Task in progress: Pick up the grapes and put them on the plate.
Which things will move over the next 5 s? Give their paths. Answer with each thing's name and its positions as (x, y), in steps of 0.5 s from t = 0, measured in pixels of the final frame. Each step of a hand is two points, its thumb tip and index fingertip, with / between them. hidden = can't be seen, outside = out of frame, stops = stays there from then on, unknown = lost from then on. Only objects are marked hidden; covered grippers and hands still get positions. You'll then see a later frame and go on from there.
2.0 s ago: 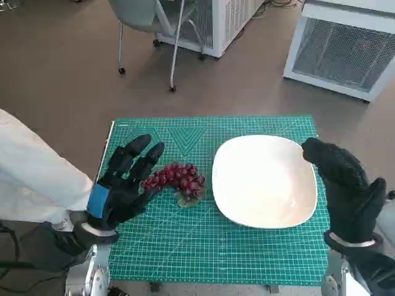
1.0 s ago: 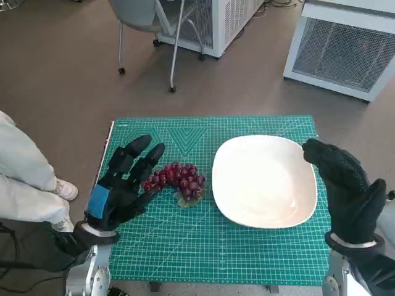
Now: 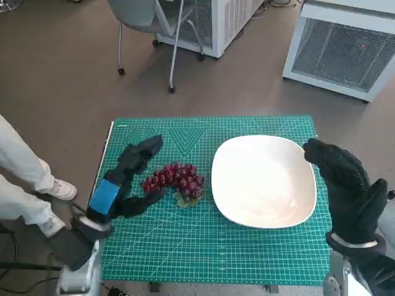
left robot hand: (165, 192)/(161, 139) (169, 190)/(177, 132) (177, 190)/(193, 138) (180, 191)/(194, 149) (178, 190)/(189, 156) (177, 189)/(186, 160) (177, 189)/(188, 161) (177, 188)/(190, 162) (178, 188)/(191, 163) stops

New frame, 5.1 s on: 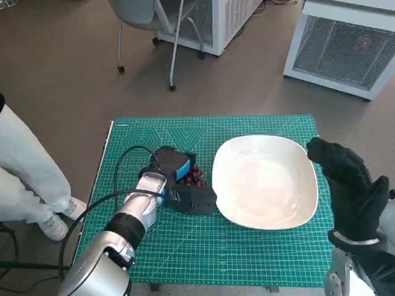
bunch of red grapes: (180, 184) (180, 184) (179, 181) (179, 174) (181, 154) (182, 146) (201, 151) (233, 160) (267, 157) (273, 164) (279, 171)
left robot hand: (180, 185)/(193, 165) (179, 185)/(191, 166) (178, 181)/(190, 164) (179, 173)/(191, 156) (180, 152)/(192, 134) (180, 143)/(193, 125) (199, 148)/(213, 130) (230, 156)/(246, 139) (264, 152)/(283, 135) (270, 159)/(289, 144) (270, 165)/(298, 145)
right robot hand: (384, 178)/(311, 142) (385, 178)/(312, 141) (385, 177)/(312, 141) (385, 177)/(311, 140) (383, 175)/(310, 139) (381, 173)/(308, 138) (381, 172)/(308, 137) (382, 172)/(309, 137) (393, 178)/(318, 139) (394, 181)/(322, 140) (394, 181)/(322, 140)

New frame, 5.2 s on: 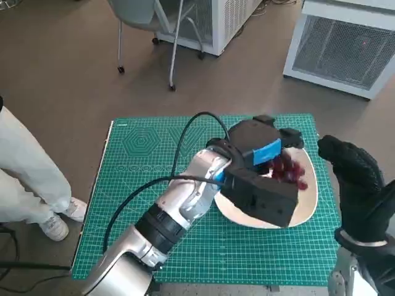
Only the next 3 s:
bunch of red grapes: (281, 173) (283, 189) (279, 189) stops
left robot hand: (270, 168)/(302, 146) (268, 172)/(304, 126) (251, 165)/(264, 108) (205, 160)/(212, 107) (165, 158)/(169, 109) (163, 173)/(169, 123) (162, 177)/(170, 127)
right robot hand: (394, 181)/(322, 140) (394, 181)/(320, 140) (392, 181)/(317, 141) (389, 181)/(314, 141) (386, 180)/(312, 141) stops

